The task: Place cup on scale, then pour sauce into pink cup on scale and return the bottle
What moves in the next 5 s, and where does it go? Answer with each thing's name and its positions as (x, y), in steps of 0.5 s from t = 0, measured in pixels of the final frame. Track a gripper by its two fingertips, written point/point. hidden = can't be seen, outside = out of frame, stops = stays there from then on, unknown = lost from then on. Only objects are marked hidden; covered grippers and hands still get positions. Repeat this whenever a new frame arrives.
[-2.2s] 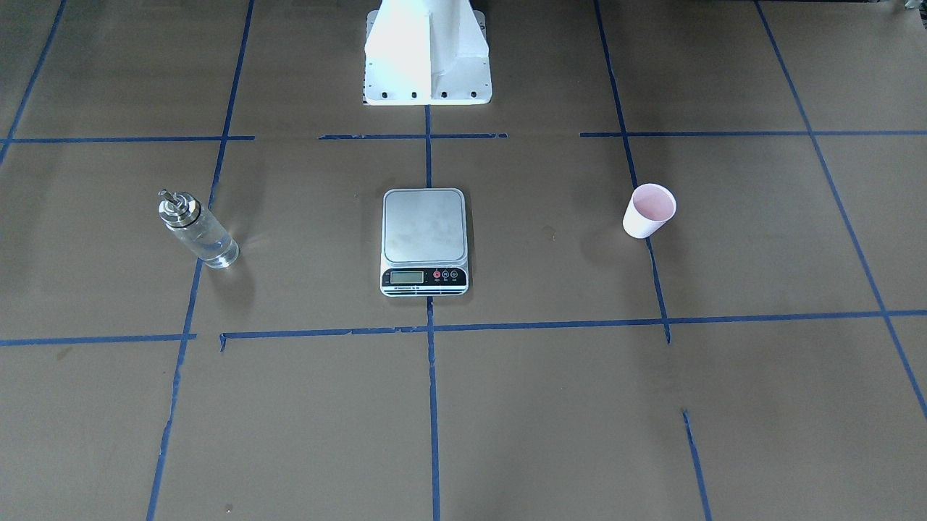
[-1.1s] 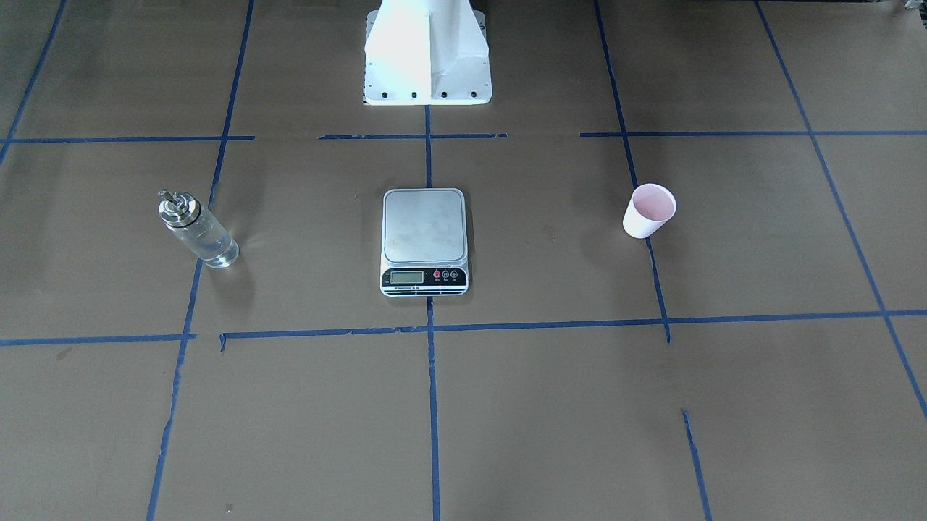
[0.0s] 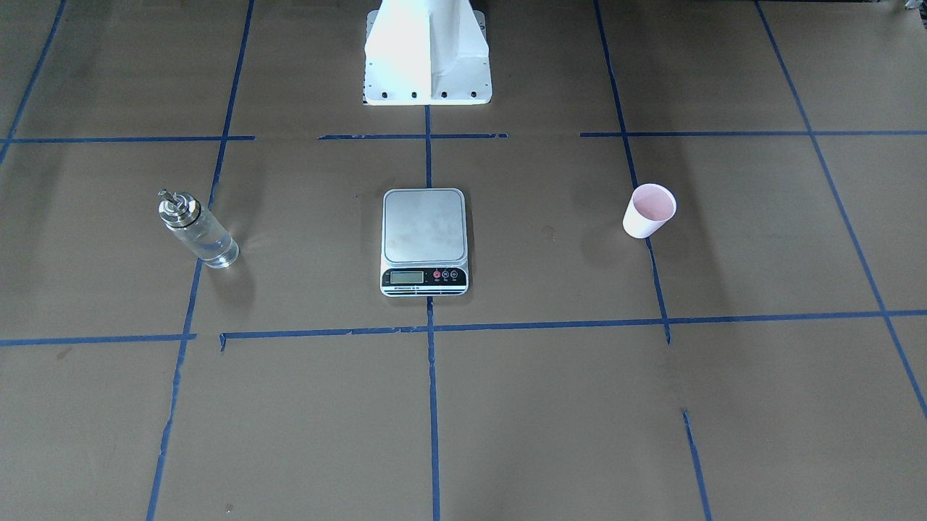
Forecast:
pink cup: (649, 211) (649, 211) (649, 211) (649, 211) (649, 211) (649, 211) (646, 210) (629, 214) (582, 225) (536, 235) (490, 240)
robot's left gripper: outside outside/(884, 171) (842, 207)/(790, 183) (747, 210)/(702, 195) (720, 211)/(691, 204) (694, 210)/(667, 204) (681, 215)/(658, 210) (666, 214)/(665, 214) (659, 219)/(657, 219) (594, 242)/(593, 242) (501, 242)/(500, 242)

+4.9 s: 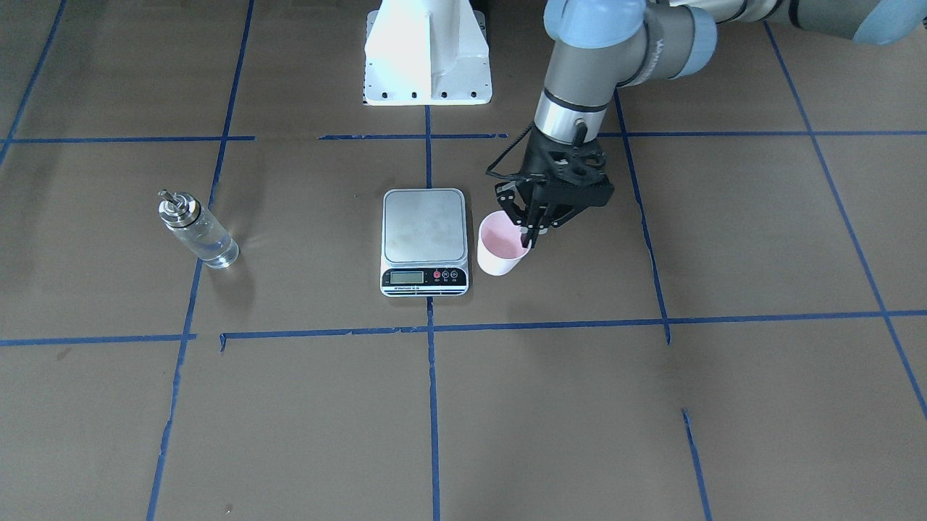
pink cup: (503, 243) (459, 231) (430, 223) stops
robot's left gripper: (529, 243)/(527, 243) (461, 230)/(460, 230) (452, 221)/(450, 221) (464, 218)/(435, 216) (500, 208)/(446, 200) (644, 243)/(580, 229) (905, 253)/(828, 239) outside outside outside outside
robot's right gripper: outside outside outside outside outside outside (45, 177)/outside (143, 141)/(83, 152) (227, 149)/(170, 153) (245, 172)/(189, 177) (239, 193)/(186, 199)

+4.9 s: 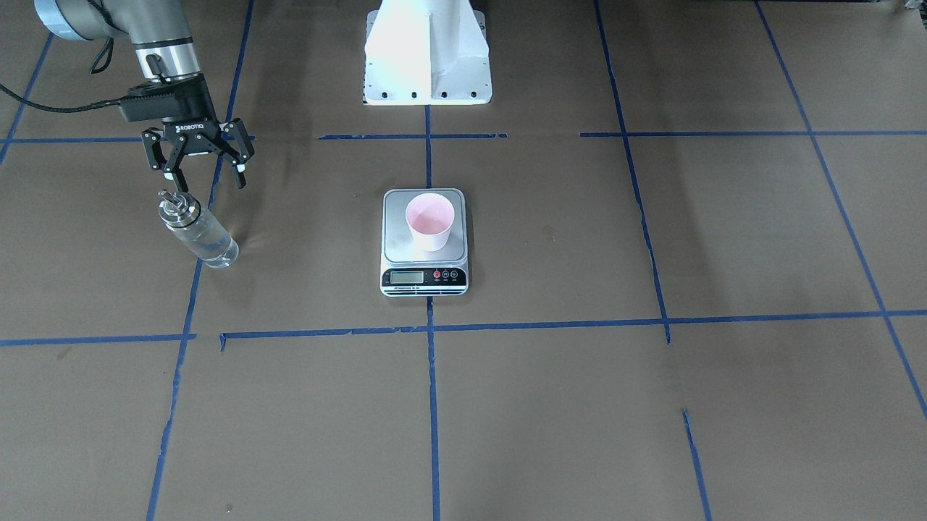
robot's right gripper: (242, 187)/(188, 193) (237, 207)/(185, 213) (235, 219)/(183, 224) (240, 223)/(187, 228) (232, 231)/(178, 235) (230, 237)/(176, 240) (230, 239)/(175, 242) (230, 241)/(176, 244) (222, 247)/(183, 249) (223, 241)/(181, 244) (215, 242)/(169, 247)

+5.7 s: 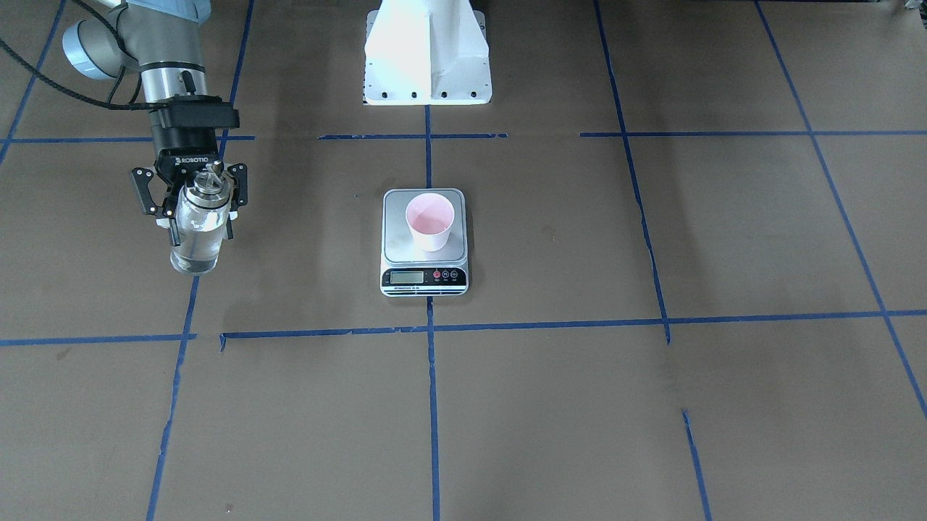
clear glass bottle with metal spout: (201, 223) (255, 226) (308, 229) (348, 232) (341, 234) (334, 235) stops
robot's right gripper: (226, 239)/(180, 246) (300, 237)/(267, 239) (344, 238)/(332, 235) (346, 247)/(343, 243) (336, 248)/(337, 243) (327, 251)/(330, 246) stops

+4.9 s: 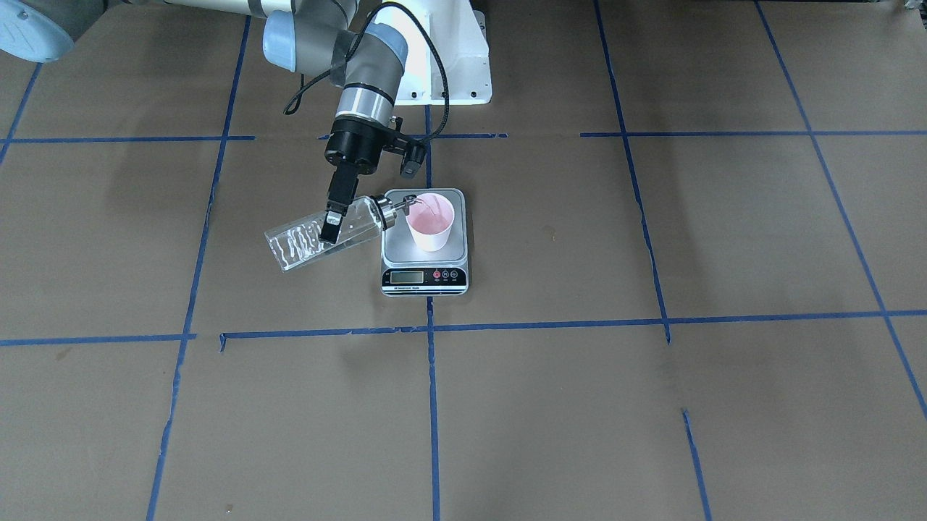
clear glass bottle with metal spout: (333, 233) (327, 219) (320, 205) (313, 190) (281, 199) (248, 208) (215, 218) (210, 221) (208, 223) (206, 226) (204, 230)
robot's right gripper: (326, 250)/(328, 243) (332, 238)/(318, 231) (346, 208)/(309, 207) (344, 204)/(303, 210) (273, 216)/(233, 223) (245, 225)/(206, 232) (240, 233)/(201, 239) (234, 237)/(195, 242) (230, 241)/(191, 246) stops

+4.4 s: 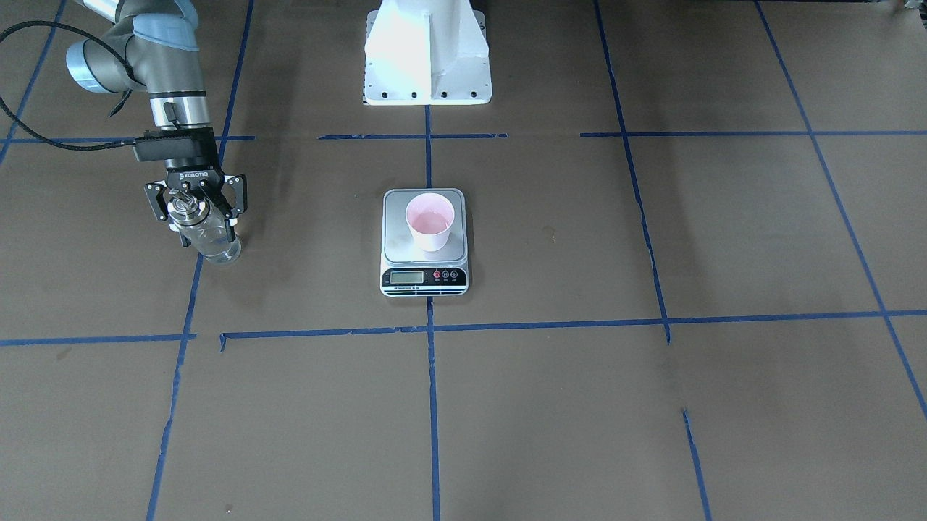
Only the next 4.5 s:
robot's right gripper: (231, 242)/(191, 246) (232, 241)/(189, 246) (238, 238)/(182, 243) (236, 235)/(180, 241) (233, 225)/(179, 233) (229, 207)/(175, 216) (180, 195)/(125, 205) (38, 243)/outside outside outside

